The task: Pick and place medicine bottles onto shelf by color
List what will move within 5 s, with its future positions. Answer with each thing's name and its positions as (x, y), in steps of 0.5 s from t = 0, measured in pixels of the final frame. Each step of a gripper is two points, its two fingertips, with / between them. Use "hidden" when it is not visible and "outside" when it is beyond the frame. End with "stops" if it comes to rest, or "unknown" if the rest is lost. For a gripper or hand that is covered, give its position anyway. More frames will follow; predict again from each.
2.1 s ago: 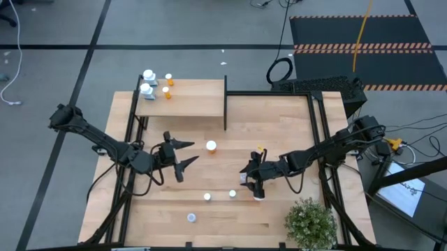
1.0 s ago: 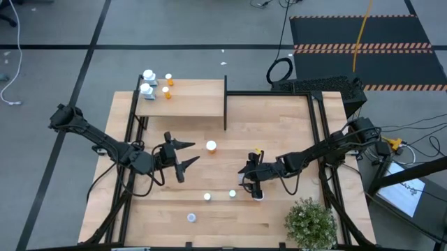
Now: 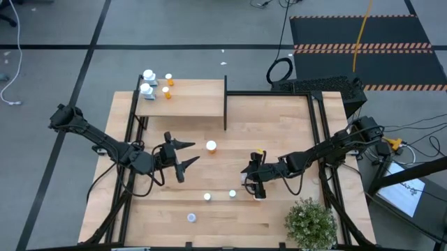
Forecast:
lilac-capped medicine bottle: (244, 178) (245, 178) (245, 178) (241, 172) (235, 162) (230, 153) (230, 149) (230, 145) (229, 144) (229, 146) (230, 148)
robot's left gripper: (196, 144)/(200, 157) (196, 144)/(200, 157) (196, 144)/(200, 157) (196, 144)/(200, 157) (202, 139)/(205, 152) (205, 133)/(207, 146) (211, 135)/(214, 149) (220, 134)/(224, 153) (226, 135)/(229, 154) stops
robot's right gripper: (242, 185)/(241, 173) (243, 184)/(242, 172) (242, 182)/(241, 173) (238, 177)/(237, 170) (229, 168)/(227, 161) (226, 158)/(223, 151) (226, 153)/(224, 146) (227, 149)/(226, 142) (226, 148)/(224, 141) (227, 150)/(225, 142) (228, 153)/(226, 146)

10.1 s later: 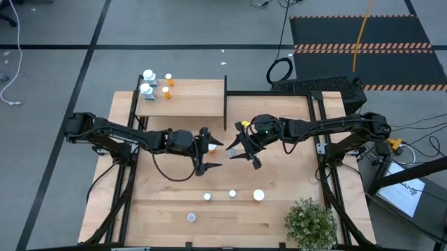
lilac-capped medicine bottle: (231, 153) (230, 153) (230, 154) (231, 157) (231, 158) (230, 158) (230, 158) (230, 154) (228, 147) (226, 137) (225, 131)
robot's left gripper: (223, 145)/(222, 164) (224, 139)/(225, 158) (226, 142)/(225, 161) (228, 145)/(225, 163) (228, 151)/(227, 162) (230, 152)/(227, 165) (230, 156)/(228, 164) (230, 154)/(229, 162) (228, 147)/(227, 155) (225, 134)/(227, 142) (223, 128)/(226, 136)
robot's right gripper: (229, 158)/(226, 150) (228, 157)/(225, 150) (229, 161)/(225, 153) (230, 163)/(226, 156) (229, 162)/(225, 155) (230, 162)/(226, 155) (230, 162)/(226, 155) (228, 159)/(225, 151) (226, 156)/(222, 143) (221, 142)/(221, 129) (220, 139)/(220, 127)

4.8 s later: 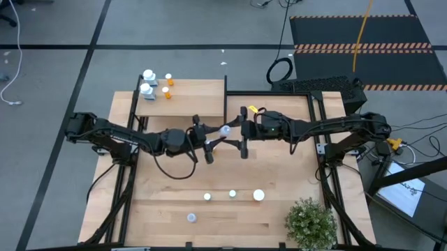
lilac-capped medicine bottle: (225, 132) (225, 130) (226, 135) (226, 136) (226, 138) (227, 139) (227, 139) (223, 139) (203, 109) (195, 95) (187, 80)
robot's left gripper: (223, 129)/(226, 136) (223, 128)/(226, 135) (213, 128)/(218, 144) (205, 122)/(209, 137) (226, 126)/(229, 142) (227, 130)/(229, 142) (230, 135)/(231, 144) (226, 134)/(227, 142) (208, 105)/(209, 113) (188, 73)/(189, 80) (189, 70)/(190, 76)
robot's right gripper: (220, 140)/(221, 128) (220, 137)/(220, 128) (221, 140)/(222, 131) (221, 141)/(222, 133) (223, 143)/(223, 135) (223, 146)/(223, 137) (223, 146)/(223, 138) (224, 145)/(224, 132) (238, 145)/(237, 130) (238, 139)/(238, 124) (239, 143)/(236, 128)

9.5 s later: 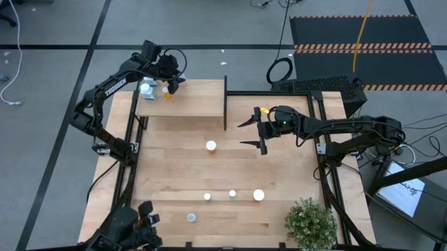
robot's left gripper: (183, 76)/(185, 81) (183, 75)/(185, 81) (183, 74)/(186, 80) (179, 71)/(183, 77) (190, 116)/(191, 125) (192, 160)/(193, 169) (193, 202)/(192, 212) (192, 213)/(191, 223) (191, 211)/(189, 225) stops
robot's right gripper: (239, 141)/(237, 127) (239, 141)/(237, 127) (239, 141)/(237, 127) (239, 141)/(237, 127) (239, 144)/(237, 130) (239, 155)/(238, 141) (241, 171)/(240, 156) (244, 182)/(243, 167) (244, 190)/(243, 176) stops

